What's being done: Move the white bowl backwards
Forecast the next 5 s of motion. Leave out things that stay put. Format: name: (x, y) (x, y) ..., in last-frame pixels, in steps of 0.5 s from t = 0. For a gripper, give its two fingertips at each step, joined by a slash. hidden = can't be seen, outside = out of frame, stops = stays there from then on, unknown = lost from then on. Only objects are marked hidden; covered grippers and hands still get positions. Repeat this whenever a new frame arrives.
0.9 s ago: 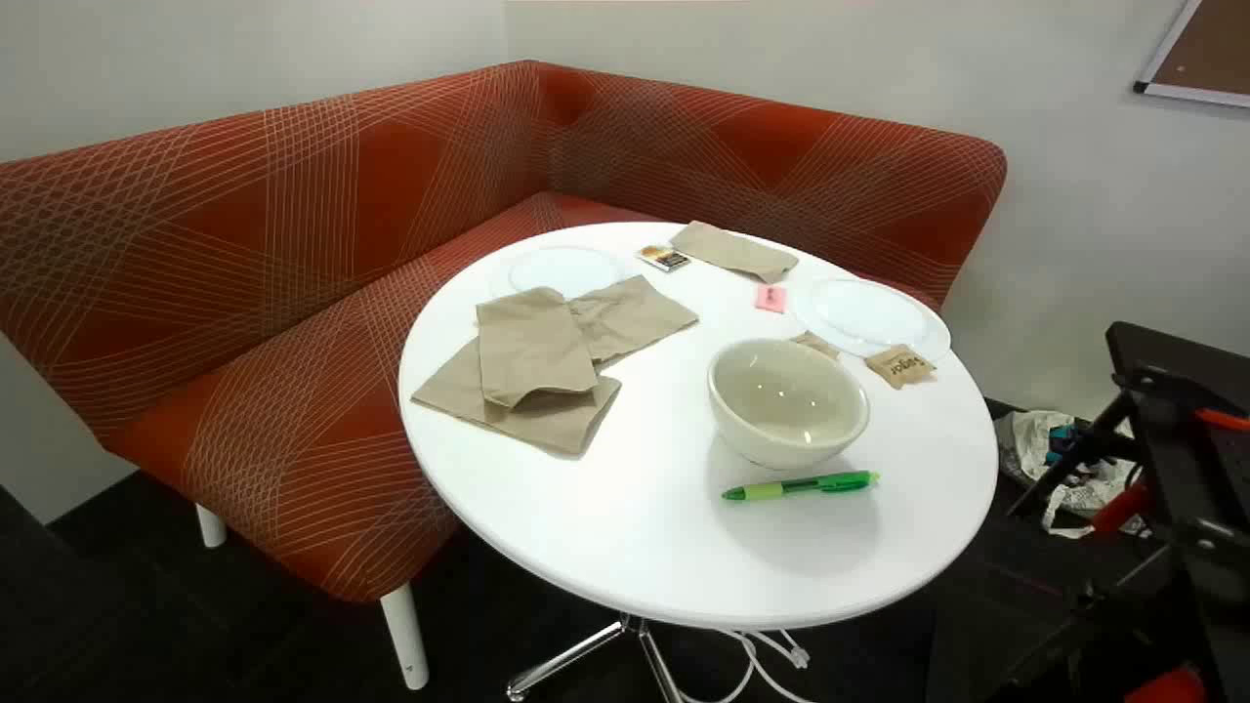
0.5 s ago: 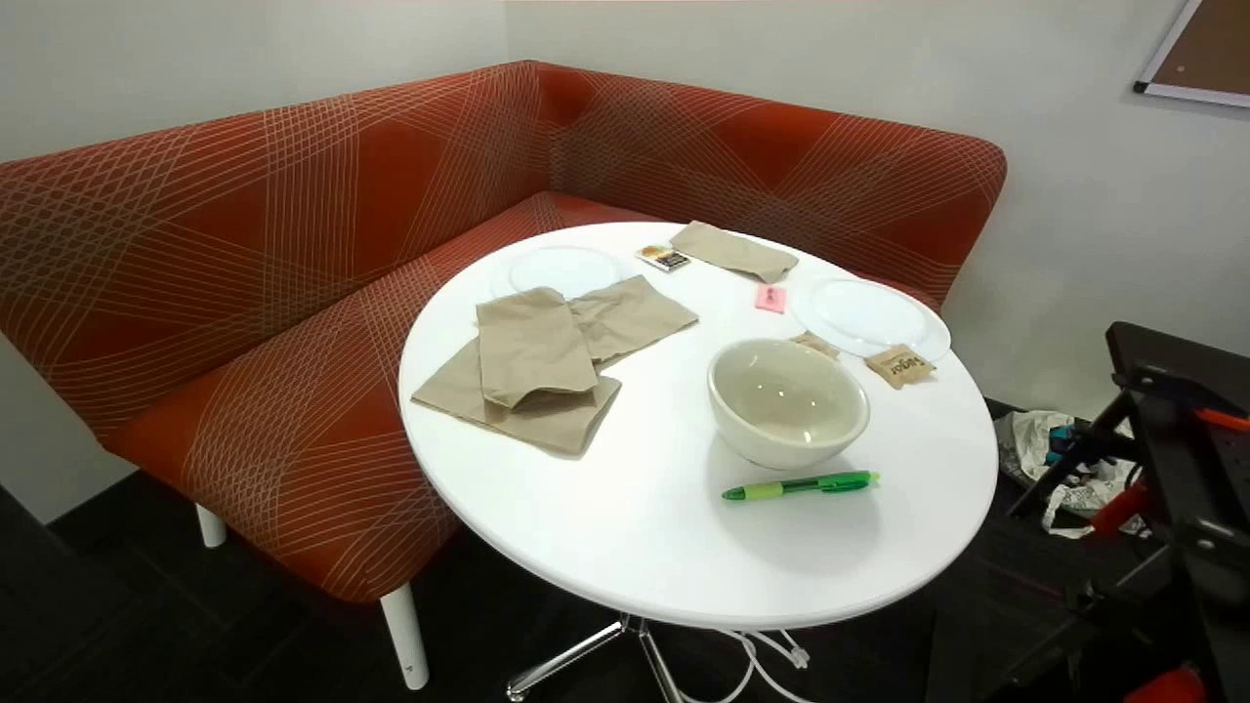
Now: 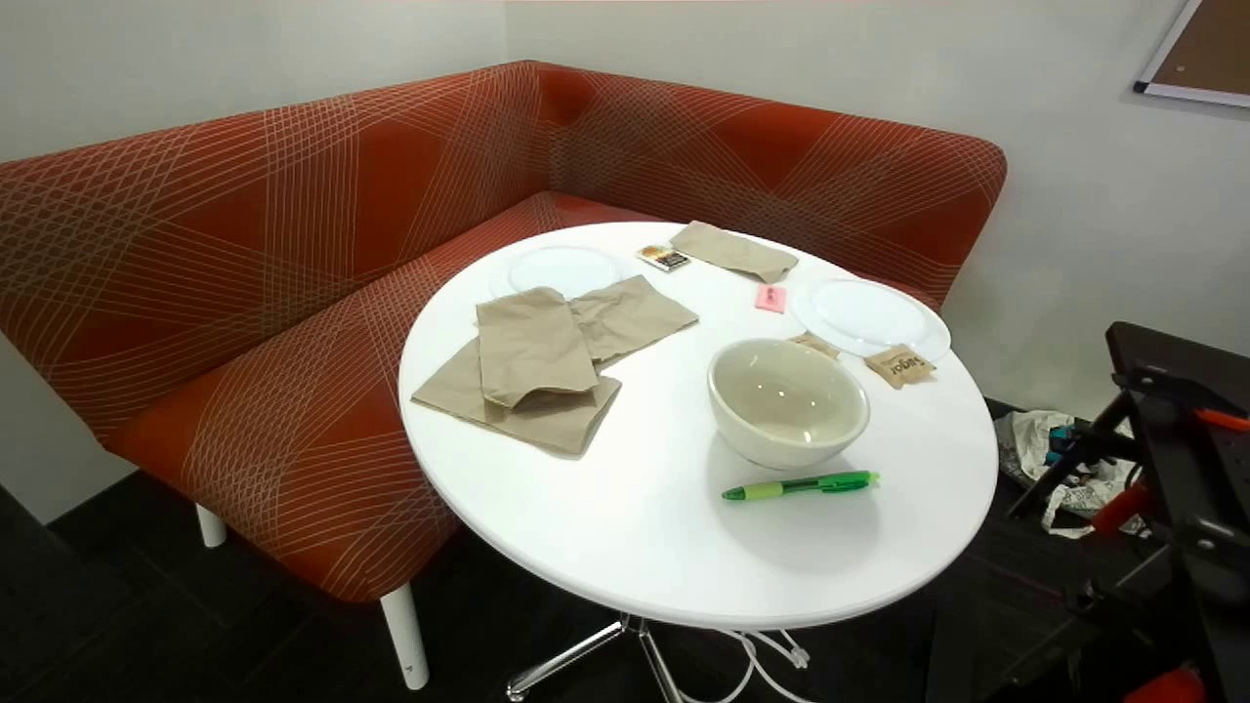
white bowl: (789, 402) (789, 402) (789, 402) (789, 402) (789, 402) (789, 402) (789, 402) (789, 402) (789, 402) (789, 402) (745, 382)
gripper: outside outside outside (974, 134)/(991, 160) (900, 242)/(908, 284) (879, 307)/(884, 355) (868, 302)/(870, 349) (813, 307)/(803, 351) (781, 329)/(765, 369) (758, 367)/(749, 388) (741, 363)/(739, 368)

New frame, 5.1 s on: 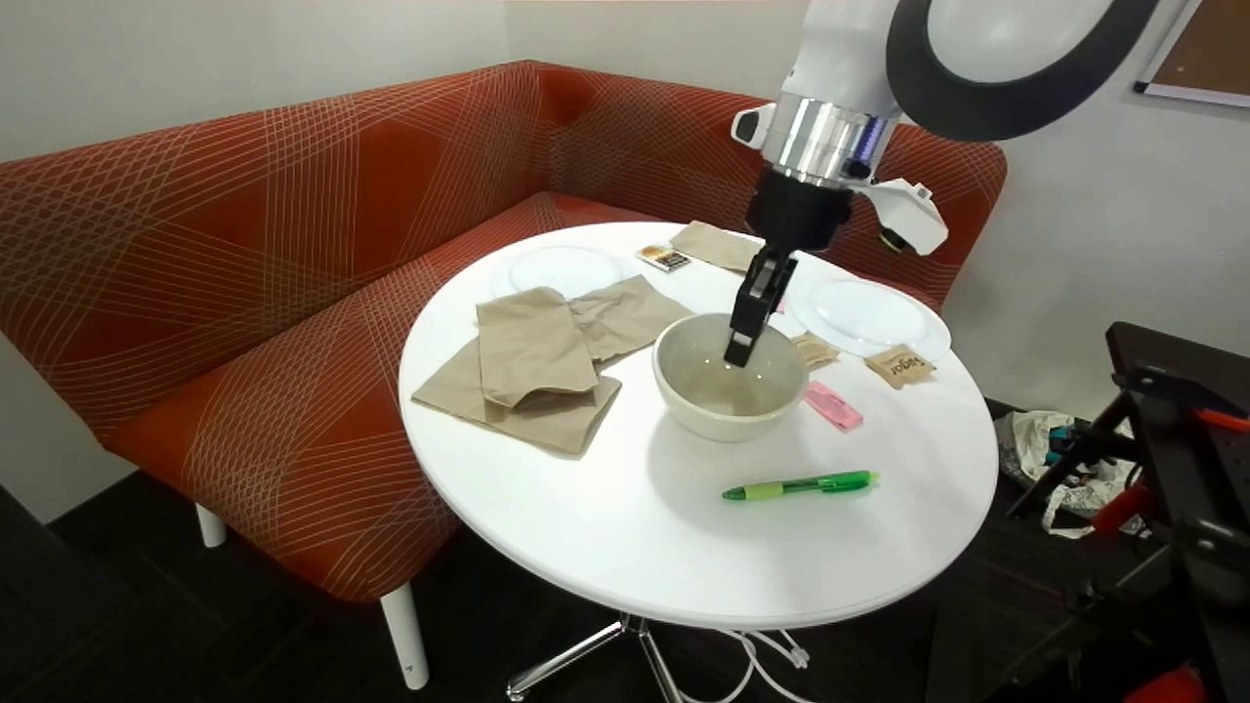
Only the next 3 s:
white bowl: (730, 375) (721, 305) (707, 284) (692, 266) (680, 250) stops
gripper: (739, 355)/(737, 359) (737, 292)/(734, 294) (739, 257)/(735, 259) (717, 241)/(712, 243) (727, 242)/(700, 249) (736, 203)/(690, 214) (771, 159)/(725, 171)

